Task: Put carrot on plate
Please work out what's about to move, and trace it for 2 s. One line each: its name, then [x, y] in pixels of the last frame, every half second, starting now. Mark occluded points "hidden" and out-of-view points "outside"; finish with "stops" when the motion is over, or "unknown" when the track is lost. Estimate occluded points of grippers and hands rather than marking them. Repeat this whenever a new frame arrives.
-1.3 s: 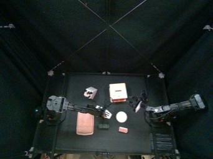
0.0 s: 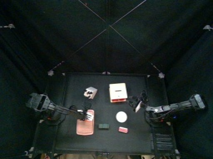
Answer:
orange toy carrot: [84, 120] [85, 123] [86, 124] stops

